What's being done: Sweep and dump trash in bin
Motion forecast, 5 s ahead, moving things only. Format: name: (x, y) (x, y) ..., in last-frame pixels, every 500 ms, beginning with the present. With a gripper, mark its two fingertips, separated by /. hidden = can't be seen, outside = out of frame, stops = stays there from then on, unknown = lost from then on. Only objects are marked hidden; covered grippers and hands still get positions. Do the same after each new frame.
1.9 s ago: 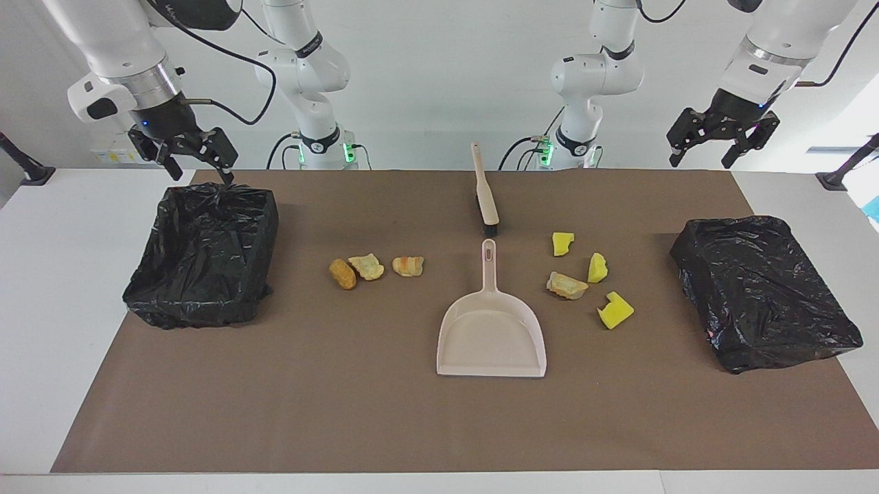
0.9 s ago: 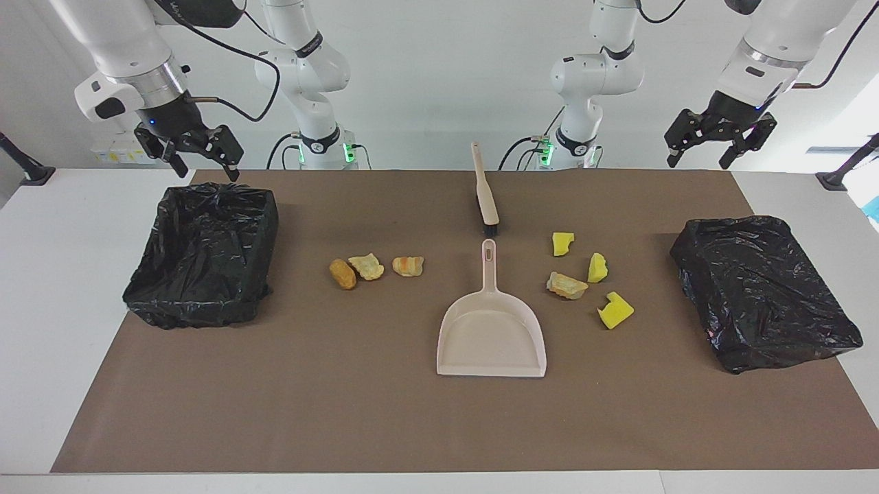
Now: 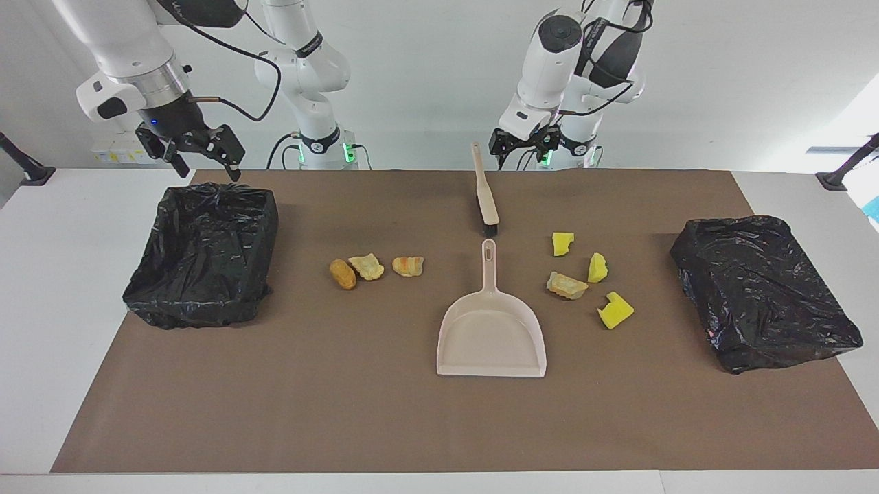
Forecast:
beige hand brush with black bristles: (485, 192) (485, 192) (485, 192) (487, 193) (495, 197) (566, 206) (626, 234) (666, 273) (662, 280) (656, 289) (662, 301)
robot's left gripper: (502, 163)/(538, 160) (474, 173)/(505, 169) (467, 169)/(495, 166) (476, 172)/(484, 171) (505, 173)/(514, 173) (574, 181)/(584, 182) (638, 217)/(649, 217) (653, 246)/(664, 247) (651, 248)/(663, 249) (648, 261)/(659, 262) (653, 274)/(664, 275)
robot's right gripper: (187, 175)/(235, 178) (187, 175)/(235, 178) (182, 173)/(229, 177) (197, 177)/(244, 180) (236, 209)/(283, 211) (328, 237)/(373, 243) (416, 248)/(457, 254) (458, 256)/(496, 260) (467, 263)/(504, 265) (474, 269)/(494, 270) (477, 261)/(489, 258)

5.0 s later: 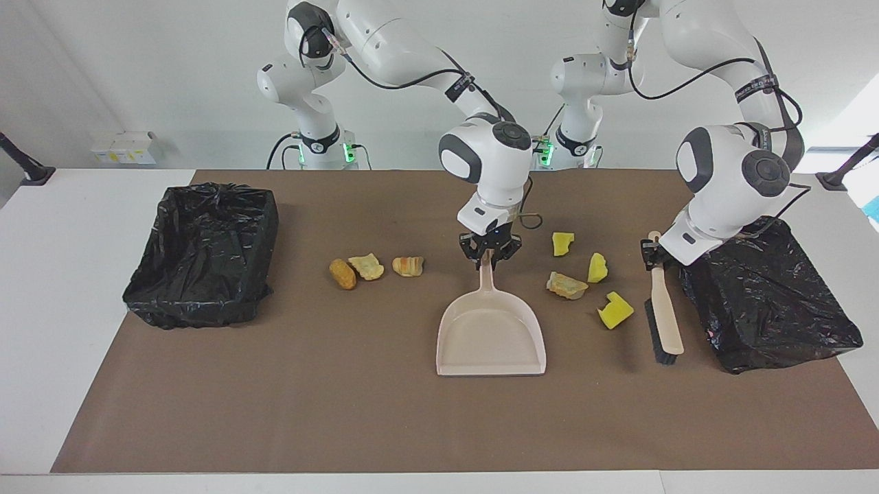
beige hand brush with black bristles: (662, 301) (653, 308) (627, 293) (592, 275) (558, 258) (583, 235) (598, 213) (575, 213) (555, 227) (568, 228) (590, 243)
pale pink dustpan: (490, 322) (500, 307) (486, 294) (477, 286) (490, 284) (492, 280) (493, 272) (490, 265) (489, 265) (487, 262) (485, 259)
yellow sponge piece: (562, 243) (562, 243) (562, 243) (562, 243) hidden hidden (562, 243) (555, 248) (542, 259) stops
yellow sponge piece with green backing: (597, 268) (597, 268) (596, 267) (584, 262) (563, 259) (561, 259) (560, 259) (557, 264) (547, 276) (536, 286) (531, 288)
large yellow sponge piece: (615, 310) (615, 310) (600, 299) (571, 282) (528, 260) (525, 258) (519, 252) (512, 242) stops
tan bread chunk: (566, 285) (566, 285) (559, 283) (541, 273) (516, 252) (513, 248) (507, 242) (499, 233) stops
robot's left gripper: (653, 274)/(664, 275) (635, 275)/(645, 276) (615, 257)/(625, 258) (576, 242)/(586, 242) (539, 234)/(549, 234) (581, 216)/(590, 214) (576, 187)/(583, 182) (546, 190)/(553, 185) (540, 202)/(549, 201) (549, 193)/(558, 193) (591, 211)/(601, 211)
robot's right gripper: (477, 261)/(489, 258) (442, 258)/(451, 251) (422, 269)/(426, 259) (424, 276)/(426, 265) (440, 280)/(441, 270) (442, 281)/(442, 271) (440, 281)/(438, 271) (438, 279)/(434, 269) (438, 277)/(435, 267) (437, 264)/(436, 254) (433, 258)/(432, 248)

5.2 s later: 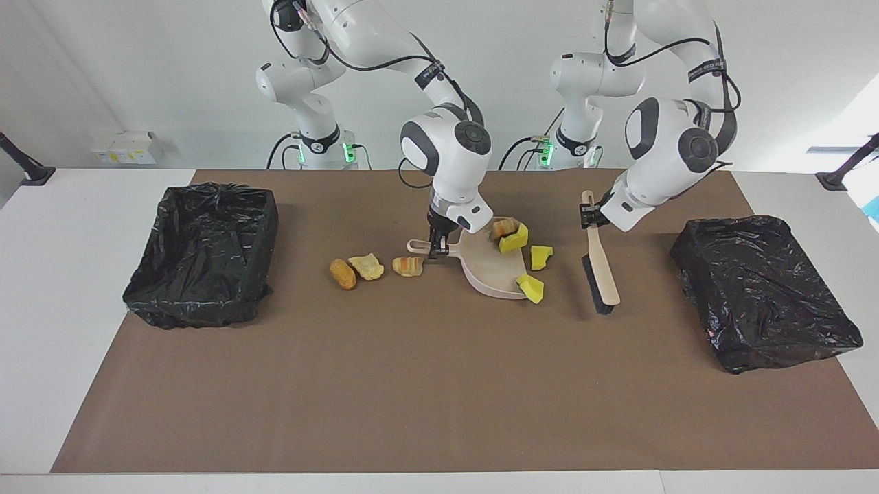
beige hand brush with black bristles: (596, 257) (552, 249) (522, 238) (536, 228) (575, 221) (609, 218) (560, 214) (495, 213) (483, 213) stops
pale pink dustpan: (485, 259) (485, 259) (485, 259) (484, 259) (479, 260) (455, 263) (392, 261) (303, 256) (217, 239) (166, 224) (159, 220)
yellow sponge piece: (541, 255) (532, 258) (504, 247) (501, 254) (495, 265) (472, 270) (413, 268) (324, 263) (237, 248) (183, 236) (174, 235)
yellow sponge piece with green backing: (530, 288) (530, 288) (507, 283) (509, 284) (505, 289) (481, 293) (421, 290) (333, 286) (245, 269) (189, 254) (178, 257)
large yellow sponge piece: (514, 239) (514, 239) (501, 236) (503, 242) (501, 253) (479, 257) (420, 254) (333, 247) (247, 231) (196, 220) (196, 223)
tan bread chunk: (504, 228) (504, 228) (494, 224) (497, 230) (496, 237) (476, 240) (417, 237) (333, 230) (254, 213) (205, 205) (212, 215)
robot's left gripper: (585, 227)/(594, 227) (542, 221)/(551, 221) (514, 209)/(523, 210) (523, 200)/(532, 200) (561, 188)/(571, 188) (616, 185)/(626, 186) (547, 180)/(557, 181) (485, 183)/(494, 183) (478, 187)/(487, 187) stops
robot's right gripper: (433, 258)/(432, 248) (433, 258)/(432, 248) (433, 258)/(432, 248) (433, 258)/(432, 248) (430, 259)/(430, 249) (400, 258)/(401, 248) (325, 261)/(327, 249) (236, 261)/(239, 249) (137, 242)/(140, 230) (92, 218)/(97, 207) (91, 199)/(97, 187)

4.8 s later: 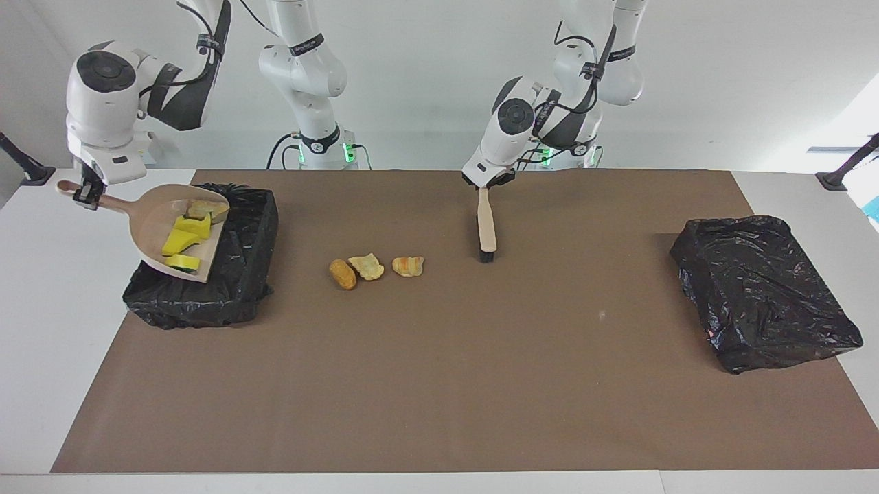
pale pink dustpan: (165, 226) (145, 204) (135, 192) (145, 198) (142, 191) (182, 197) (232, 222) (267, 258) (321, 309) (407, 332) (464, 351)
yellow sponge piece: (179, 240) (163, 223) (155, 215) (174, 225) (206, 262) (214, 272) stops
yellow sponge piece with green backing: (183, 262) (167, 245) (162, 238) (168, 242) (178, 244) stops
large yellow sponge piece: (194, 226) (203, 215) (205, 234) (206, 240) (206, 240) hidden hidden (206, 240) stops
tan bread chunk: (206, 210) (227, 228) (225, 236) (224, 237) (224, 237) hidden hidden hidden (224, 237) stops
robot's left gripper: (477, 189)/(485, 189) (471, 190)/(496, 190) (496, 207)/(530, 205) (572, 224)/(608, 223) (623, 223)/(661, 224) (685, 200)/(727, 203) (707, 165)/(755, 170) (684, 162)/(734, 169) (668, 168)/(717, 172) stops
robot's right gripper: (90, 207)/(96, 196) (71, 177)/(78, 165) (53, 154)/(60, 142) (81, 168)/(87, 156) (74, 150)/(80, 138) (96, 155)/(103, 144) (166, 179)/(178, 171) (226, 200)/(241, 195) (306, 241)/(321, 239) (405, 271)/(418, 271) (469, 292)/(482, 293)

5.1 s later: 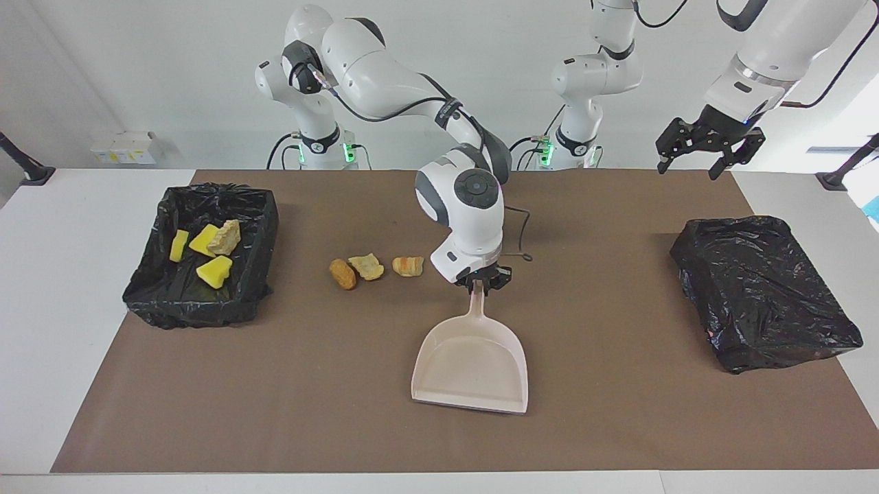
beige hand brush with black bristles: hidden hidden (485, 210) (485, 210) (485, 210) (481, 209) (459, 202) (428, 198) (399, 202) (361, 218) (314, 243)
pale pink dustpan: (471, 354) (485, 350) (486, 350) (486, 350) (486, 350) (486, 350) (486, 350) (488, 352) (490, 345) (530, 308) (534, 279)
robot's left gripper: (665, 170)/(713, 175) (662, 178)/(712, 185) (634, 211)/(680, 217) (526, 259)/(569, 262) (490, 299)/(531, 301) (474, 293)/(513, 296) (468, 288)/(505, 291) (488, 291)/(501, 293) (509, 282)/(521, 286) (587, 267)/(596, 277) (594, 256)/(598, 267)
robot's right gripper: (472, 292)/(485, 293) (482, 279)/(514, 280) (479, 239)/(517, 241) (478, 195)/(511, 196) (476, 190)/(497, 192) (481, 192)/(489, 193) (460, 180)/(469, 181) (429, 174)/(438, 175) (398, 176)/(408, 177) (361, 189)/(371, 191) (310, 219)/(320, 220)

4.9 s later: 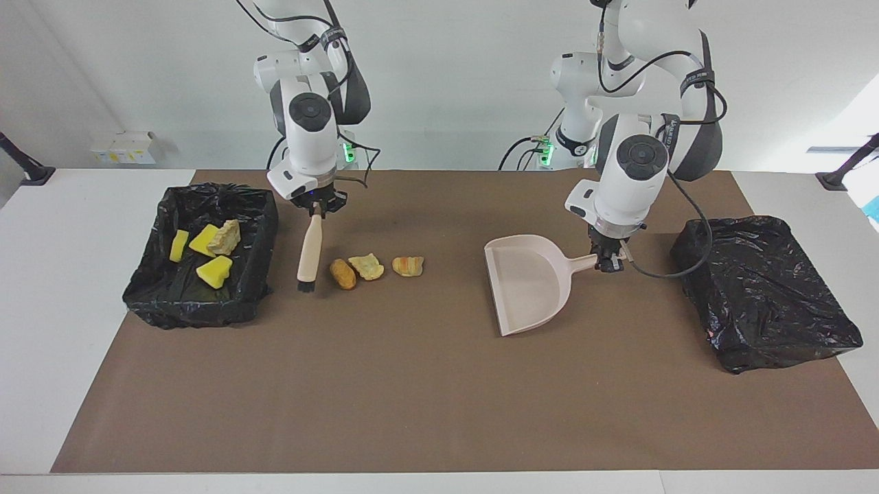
beige hand brush with black bristles: (312, 242) (330, 250) (361, 248) (404, 244) (447, 240) (455, 243) (424, 256) (406, 265) (452, 254) (458, 241) (441, 224)
pale pink dustpan: (537, 280) (515, 277) (505, 274) (503, 274) (501, 274) (500, 276) (501, 280) (501, 282) (501, 282) (511, 294) (534, 309)
golden brown oval nugget: (343, 273) (348, 273) (372, 276) (398, 287) (425, 299) (439, 305) (439, 305) (444, 305) (482, 299) (500, 315) (529, 328)
pale bread piece: (365, 266) (367, 265) (383, 257) (424, 260) (464, 264) (485, 268) (483, 272) (480, 275) (483, 271) (489, 283) (511, 296)
orange striped croissant piece: (408, 266) (408, 266) (409, 266) (448, 266) (486, 266) (507, 268) (506, 271) (504, 273) (505, 272) (514, 283) (536, 295)
robot's left gripper: (597, 257)/(601, 268) (571, 253)/(575, 263) (559, 247)/(564, 257) (553, 243)/(557, 253) (546, 245)/(551, 255) (560, 252)/(566, 263) (558, 252)/(565, 262) (553, 250)/(559, 260) (553, 250)/(559, 260) (562, 260)/(569, 269) (591, 266)/(600, 275)
robot's right gripper: (315, 214)/(325, 216) (333, 223)/(342, 224) (368, 225)/(377, 226) (420, 222)/(429, 222) (466, 217)/(475, 216) (440, 207)/(449, 207) (374, 228)/(384, 227) (392, 244)/(402, 242) (431, 234)/(439, 230) (439, 223)/(448, 219) (430, 194)/(439, 191)

